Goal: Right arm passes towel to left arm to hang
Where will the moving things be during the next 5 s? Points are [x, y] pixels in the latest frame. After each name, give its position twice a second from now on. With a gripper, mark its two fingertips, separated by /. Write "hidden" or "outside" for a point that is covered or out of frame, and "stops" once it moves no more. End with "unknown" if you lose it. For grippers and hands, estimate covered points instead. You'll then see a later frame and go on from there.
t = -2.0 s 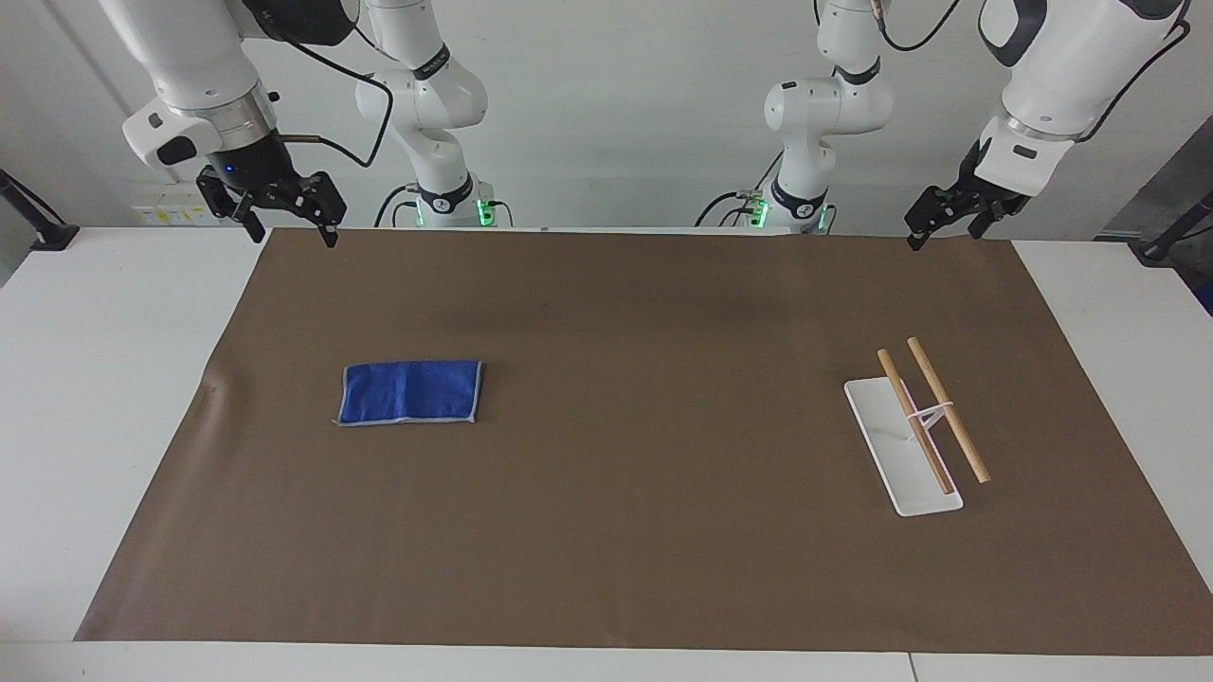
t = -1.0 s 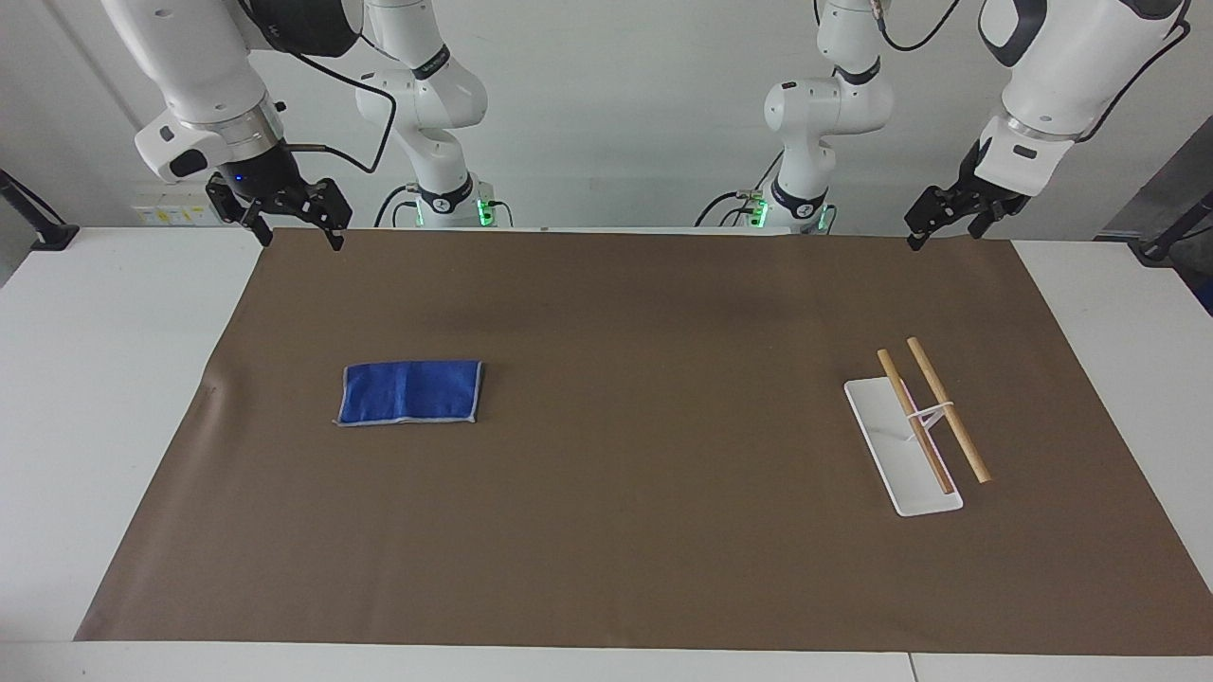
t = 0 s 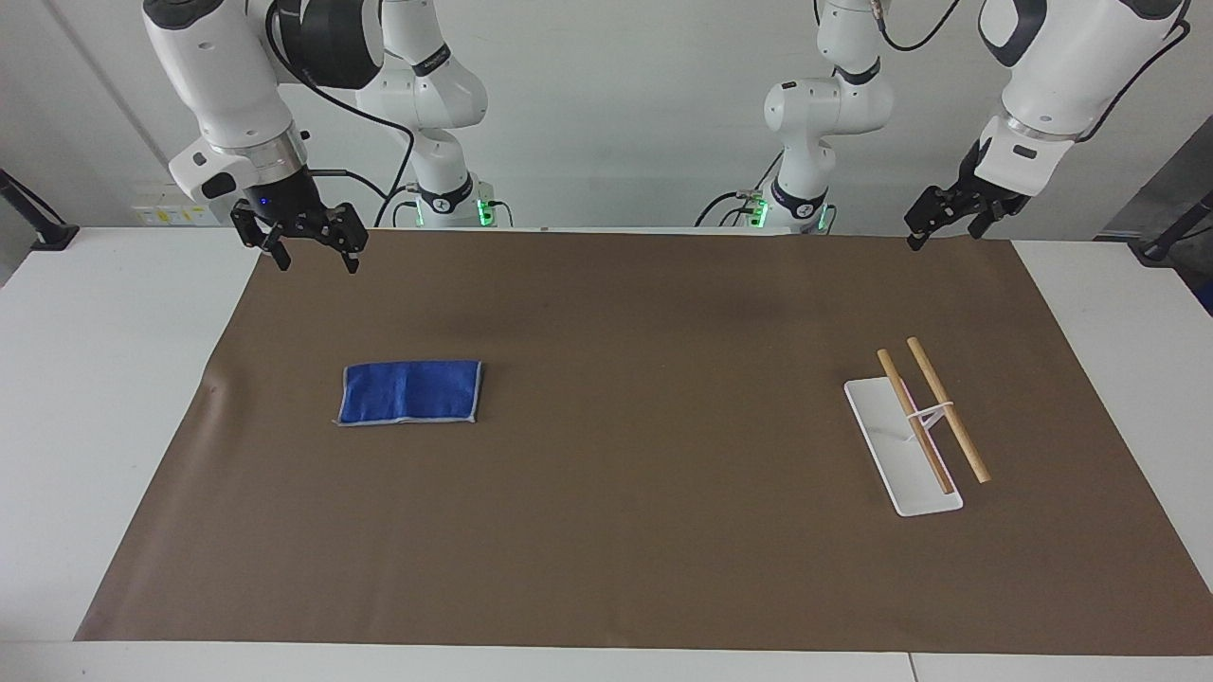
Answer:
blue towel: [409, 392] [409, 392] [409, 392] [409, 392] [409, 392] [409, 392] [419, 400] [434, 386] [508, 383] [608, 377] [657, 368]
robot's left gripper: [916, 245]/[973, 234] [913, 245]/[969, 234] [911, 245]/[969, 235] [917, 249]/[977, 242] [910, 248]/[969, 243] [890, 249]/[942, 246] [868, 269]/[913, 260] [861, 288]/[882, 276] [865, 316]/[856, 299] [793, 344]/[776, 327] [742, 381]/[728, 363]
robot's right gripper: [288, 266]/[352, 269] [326, 339]/[385, 336] [360, 392]/[413, 386] [373, 390]/[423, 386] [383, 390]/[419, 387] [392, 391]/[411, 389] [402, 387]/[404, 387] [422, 368]/[424, 368] [492, 362]/[493, 363] [593, 358]/[594, 358] [643, 350]/[644, 350]

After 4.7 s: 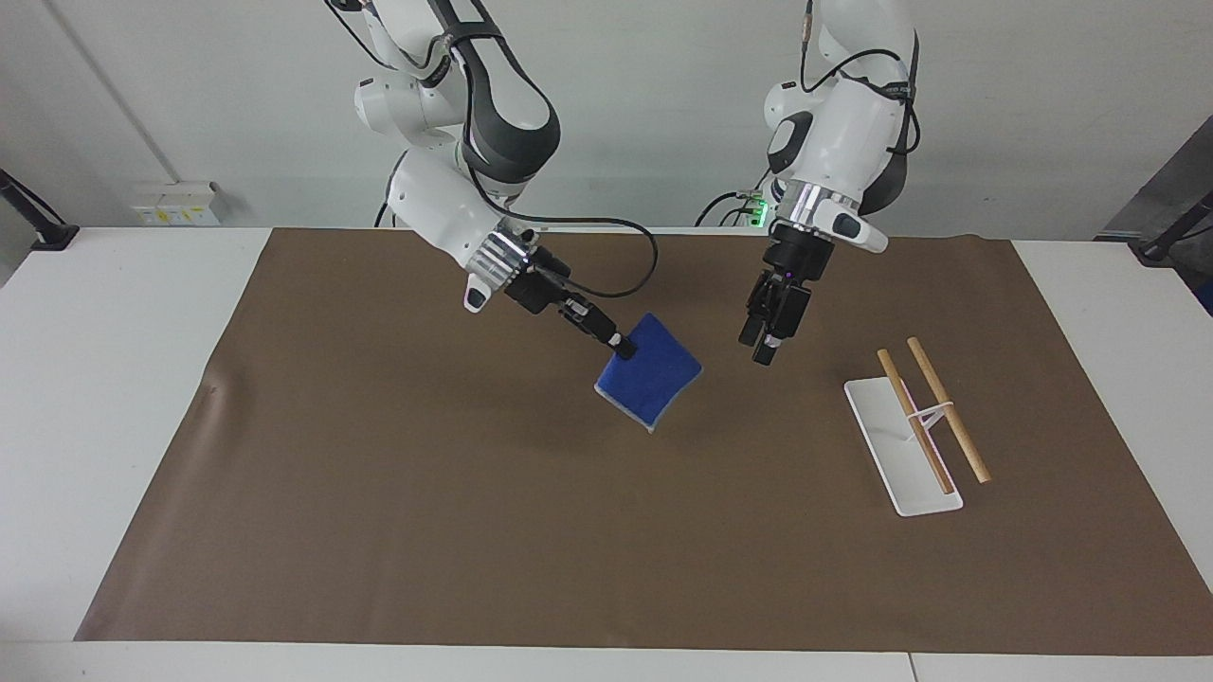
blue towel: [648, 371] [665, 365] [680, 359] [685, 357] [694, 361] [755, 395] [830, 415] [933, 419] [949, 412] [956, 406] [932, 404]
robot's left gripper: [763, 361]/[748, 344] [739, 383]/[725, 365] [733, 386]/[723, 372] [713, 378]/[713, 378] [723, 382]/[723, 381] [751, 396]/[751, 396] [882, 428]/[882, 428] [990, 432]/[990, 432] [1012, 429]/[1011, 428] [1038, 414]/[1038, 413] [1001, 401]/[1001, 401]
robot's right gripper: [630, 353]/[631, 353] [649, 348]/[649, 348] [658, 343]/[658, 343] [667, 340]/[668, 340] [663, 341]/[665, 344] [592, 373]/[624, 368] [492, 405]/[547, 397] [399, 361]/[462, 361] [331, 280]/[395, 287] [274, 213]/[337, 226] [280, 230]/[342, 243]

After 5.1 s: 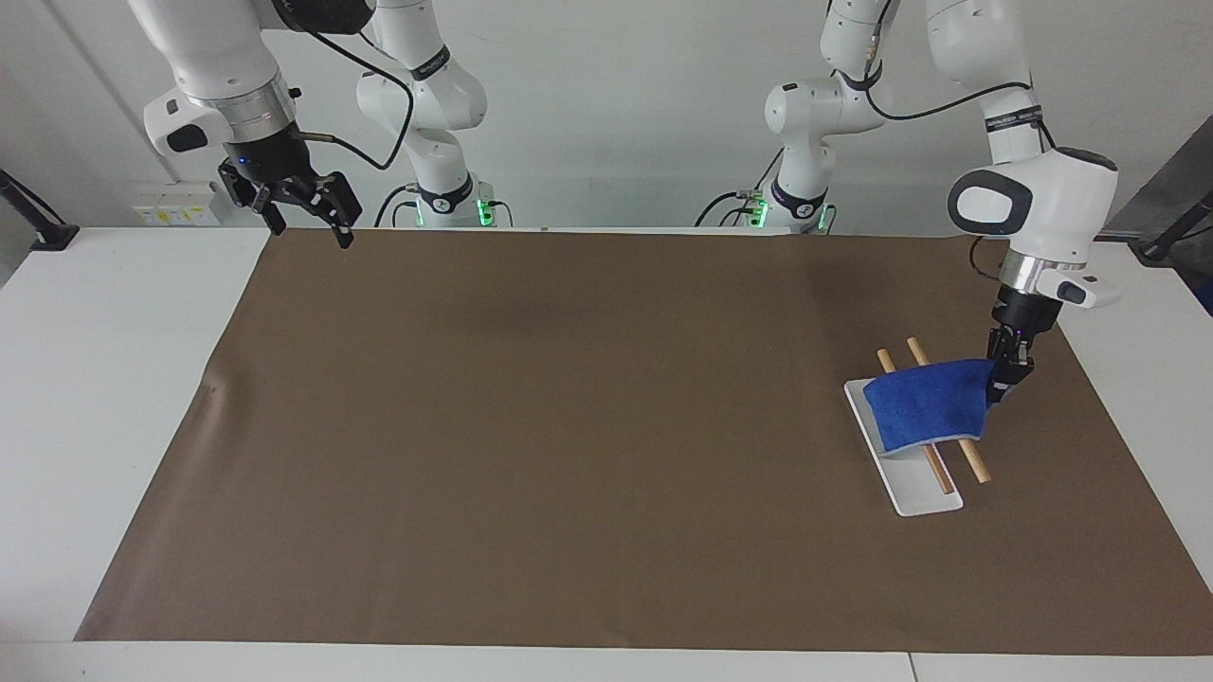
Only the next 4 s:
robot's left gripper: [994, 400]/[994, 399] [979, 400]/[979, 399] [993, 407]/[983, 388] [1016, 402]/[1003, 375] [981, 350]/[990, 322] [935, 257]/[974, 237] [1002, 204]/[1060, 189] [1002, 200]/[1060, 186] [963, 196]/[1026, 190]
robot's right gripper: [282, 230]/[345, 243] [282, 227]/[346, 236] [271, 230]/[335, 239] [272, 236]/[337, 244] [269, 239]/[335, 247] [280, 236]/[344, 244] [276, 225]/[341, 233] [273, 211]/[338, 219] [274, 212]/[338, 220]

